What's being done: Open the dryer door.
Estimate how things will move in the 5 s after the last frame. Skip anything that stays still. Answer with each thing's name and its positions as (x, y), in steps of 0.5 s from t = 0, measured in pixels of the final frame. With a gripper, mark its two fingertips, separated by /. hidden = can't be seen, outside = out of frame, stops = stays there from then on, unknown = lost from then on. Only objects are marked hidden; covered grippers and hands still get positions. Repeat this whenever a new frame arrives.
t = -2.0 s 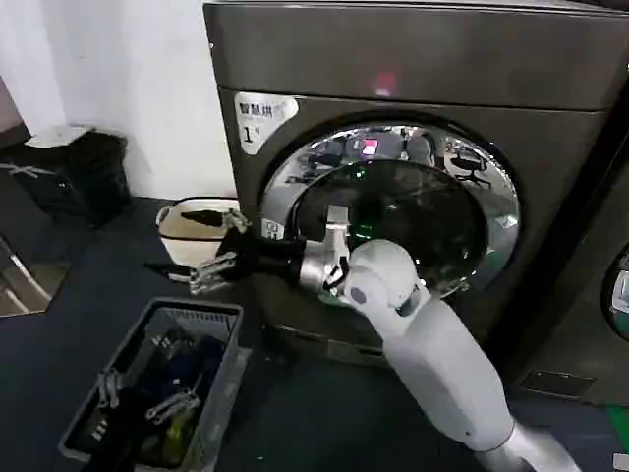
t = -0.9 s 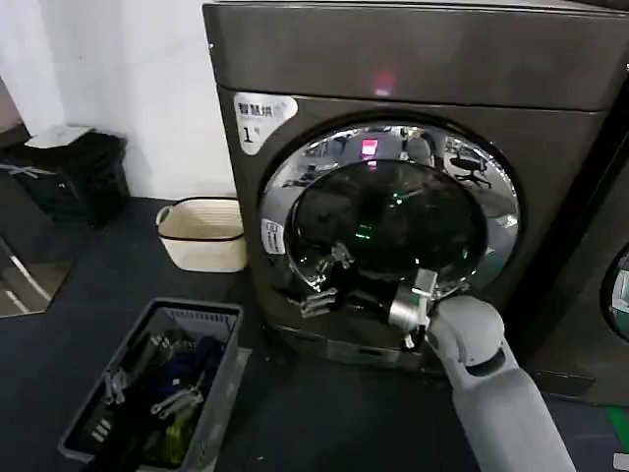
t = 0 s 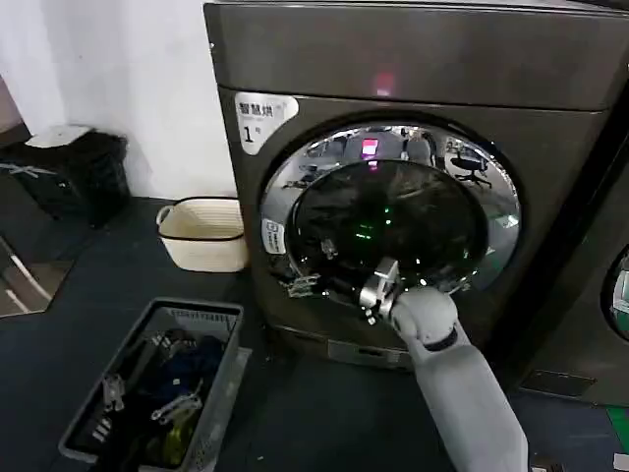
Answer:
round chrome-rimmed glass dryer door: (389, 218) (389, 218) (388, 221) (387, 227) (386, 235) (384, 246) (385, 256) (390, 264) (394, 270) (396, 274) (397, 276)
left gripper: (145, 341)/(202, 379) (151, 342)/(203, 381) (149, 341)/(203, 380) (137, 336)/(193, 371) (115, 331)/(173, 357) (102, 315)/(160, 330) (118, 287)/(166, 304) (143, 265)/(187, 283) (186, 251)/(224, 274) (242, 249)/(275, 274) (282, 260)/(307, 300)
right gripper: (295, 234)/(265, 271) (287, 227)/(260, 263) (280, 231)/(251, 267) (277, 244)/(250, 286) (275, 262)/(250, 308) (273, 286)/(252, 340) (278, 318)/(270, 380) (288, 336)/(285, 404) (305, 342)/(305, 416) (330, 342)/(343, 415) (392, 327)/(394, 394)

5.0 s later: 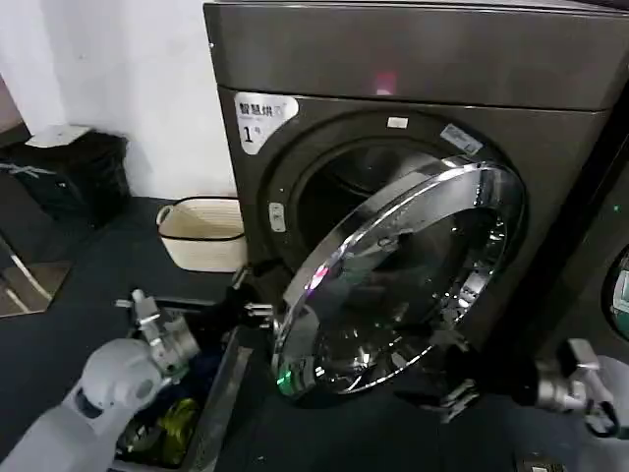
round chrome-rimmed glass dryer door: (397, 276) (416, 305) (452, 331) (485, 343) (515, 348) (557, 347) (585, 341) (600, 333) (614, 323) (616, 318) (617, 316)
left gripper: (282, 260)/(307, 300) (311, 283)/(339, 328) (336, 302)/(371, 349) (369, 321)/(403, 373) (419, 336)/(448, 393) (478, 349)/(506, 414) (538, 349)/(567, 417) (573, 336)/(610, 402) (573, 314)/(610, 373) (554, 305)/(590, 358) (544, 298)/(579, 350)
right gripper: (392, 327)/(394, 394) (477, 292)/(457, 349) (562, 271)/(539, 321) outside outside outside outside outside outside outside outside

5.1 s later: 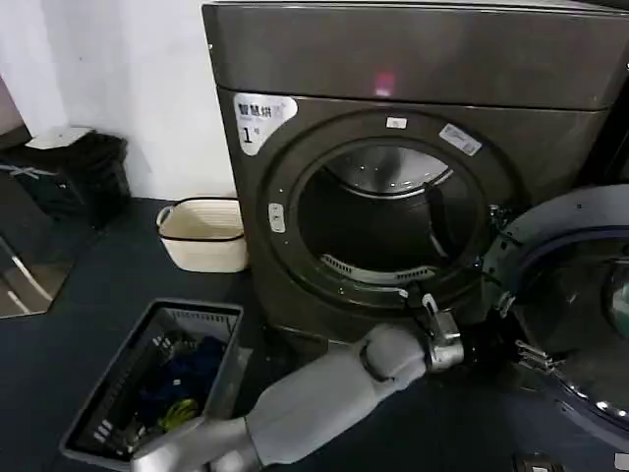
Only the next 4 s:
left gripper: (543, 297)/(578, 349) (545, 292)/(587, 346) (549, 294)/(591, 362) (449, 320)/(478, 385) (350, 339)/(363, 403) (252, 352)/(259, 407) (171, 361)/(175, 410) (144, 358)/(142, 414) (137, 358)/(134, 417)

